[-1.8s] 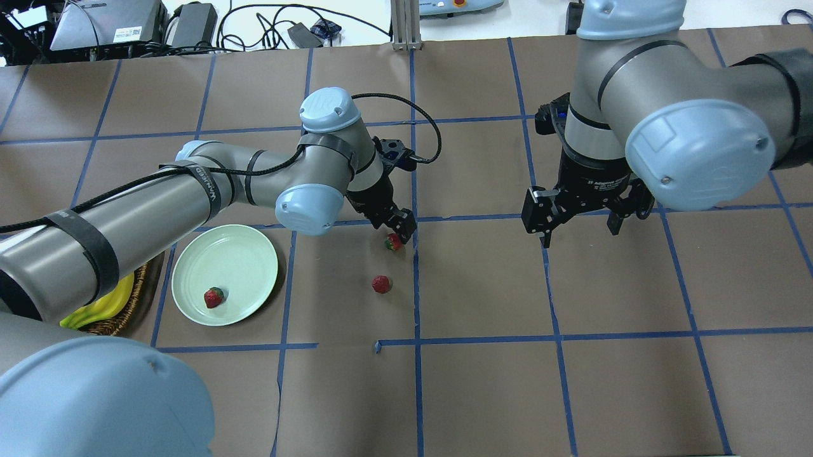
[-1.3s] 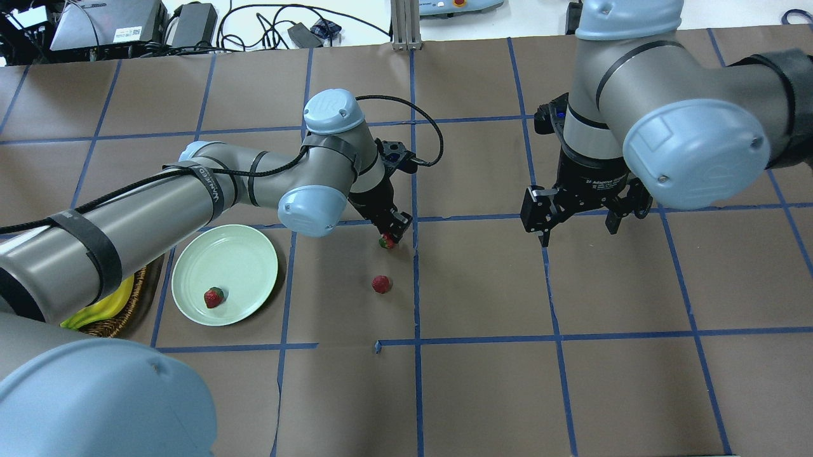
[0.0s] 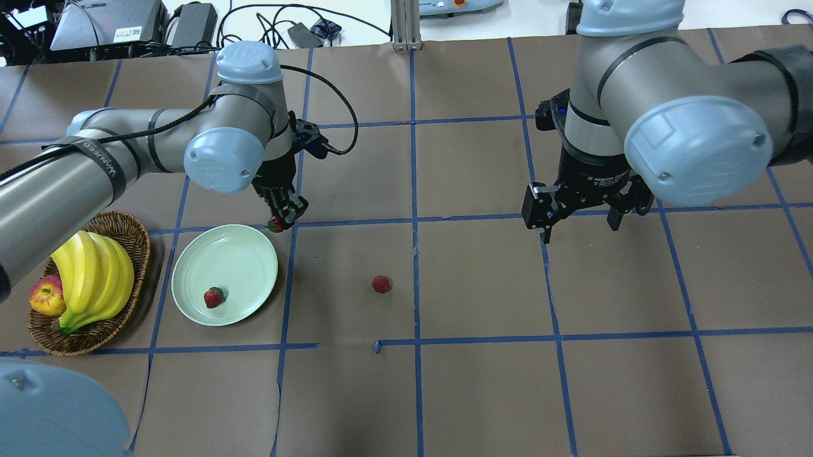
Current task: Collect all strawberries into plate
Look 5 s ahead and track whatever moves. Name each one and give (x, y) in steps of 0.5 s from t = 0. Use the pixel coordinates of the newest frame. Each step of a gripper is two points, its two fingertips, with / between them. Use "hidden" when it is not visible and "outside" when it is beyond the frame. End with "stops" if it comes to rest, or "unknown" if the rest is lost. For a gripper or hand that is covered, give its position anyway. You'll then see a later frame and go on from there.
red strawberry: (277, 223) (220, 247) (215, 259) stops
robot's left gripper: (279, 217)/(289, 226) (218, 243)/(227, 252) (206, 239)/(225, 257) (220, 215)/(256, 234) (275, 226)/(323, 233) (339, 242)/(387, 237) (357, 267)/(403, 258) (360, 279)/(404, 270) (365, 287)/(402, 280) (367, 291)/(398, 286) (372, 292)/(387, 290)

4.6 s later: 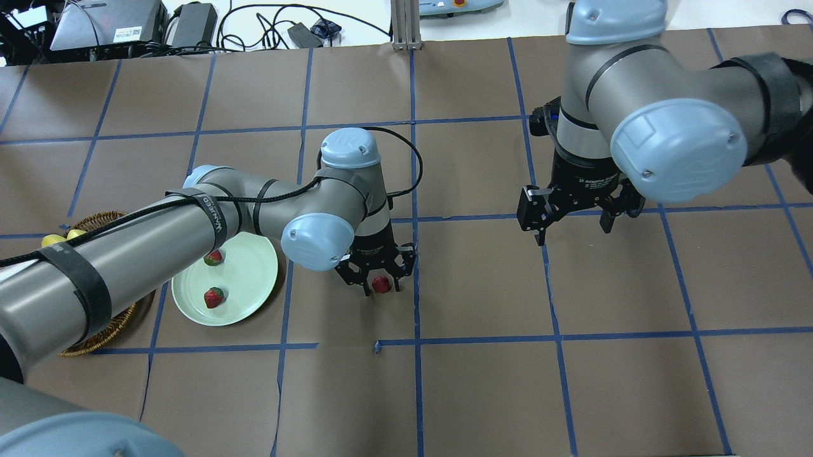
red strawberry: (381, 284) (365, 273) (349, 262) (305, 250) (255, 257) (243, 262) (253, 255) (257, 253) stops
robot's left gripper: (367, 292)/(397, 287) (370, 292)/(386, 290) (359, 280)/(374, 278) (295, 256)/(311, 257) (237, 261)/(253, 265) (214, 260)/(249, 267) (191, 201)/(241, 210) (188, 155)/(247, 158) (191, 167)/(256, 170) (173, 164)/(240, 171) (161, 160)/(229, 169)
robot's right gripper: (542, 240)/(602, 229) (542, 240)/(602, 229) (543, 238)/(603, 227) (542, 237)/(602, 226) (542, 238)/(602, 226) (542, 238)/(602, 227) (544, 227)/(605, 215) (552, 197)/(618, 185) (558, 189)/(626, 177) (566, 184)/(634, 172) (576, 180)/(643, 169)

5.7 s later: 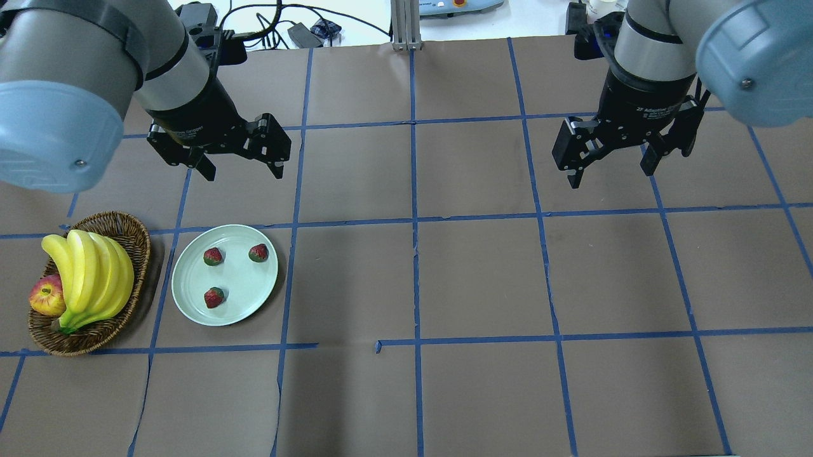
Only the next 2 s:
robot's left gripper: (216, 177)/(278, 174) (220, 196)/(282, 193) (208, 198)/(271, 197) stops
robot's right gripper: (575, 182)/(642, 171) (570, 171)/(639, 163) (569, 171)/(637, 163) (559, 178)/(625, 171) (556, 178)/(621, 171)

